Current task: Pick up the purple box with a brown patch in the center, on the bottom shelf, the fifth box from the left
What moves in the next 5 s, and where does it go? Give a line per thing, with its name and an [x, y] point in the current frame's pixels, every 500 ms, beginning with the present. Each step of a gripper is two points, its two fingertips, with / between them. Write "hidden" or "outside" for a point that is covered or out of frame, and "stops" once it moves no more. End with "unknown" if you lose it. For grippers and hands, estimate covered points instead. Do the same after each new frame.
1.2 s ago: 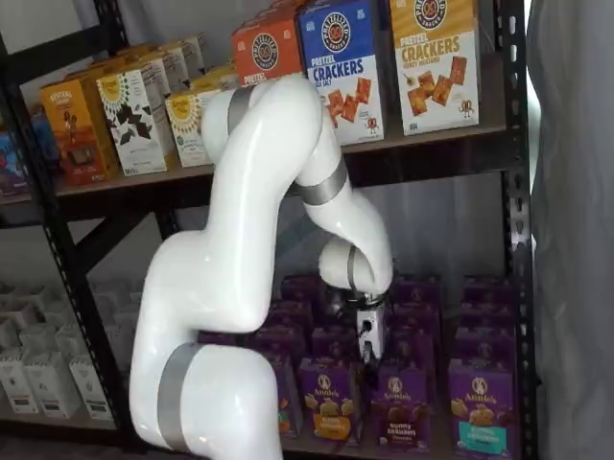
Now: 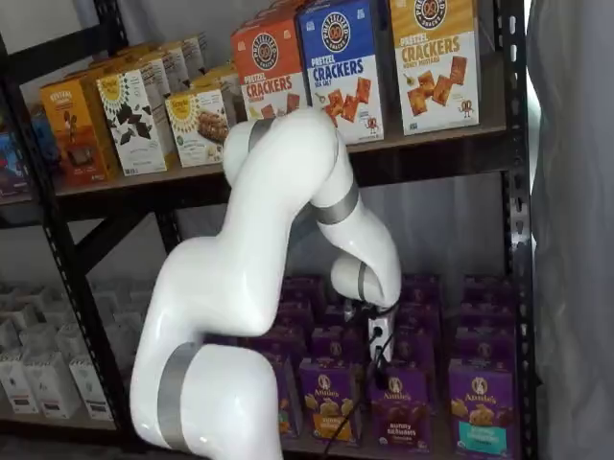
purple box with brown patch: [400, 407] [400, 407] [400, 407] [400, 407] [400, 407] [400, 406] [399, 407] [397, 409] [392, 412] [385, 416] [378, 419]
gripper: [382, 384]/[386, 352] [390, 390]/[393, 360] [390, 393]/[393, 362] [390, 394]/[393, 367] [391, 394]/[393, 370] [390, 393]/[392, 375] [390, 393]/[392, 376] [388, 393]/[390, 379] [386, 393]/[388, 380] [379, 397]/[381, 384] [368, 400]/[370, 387]

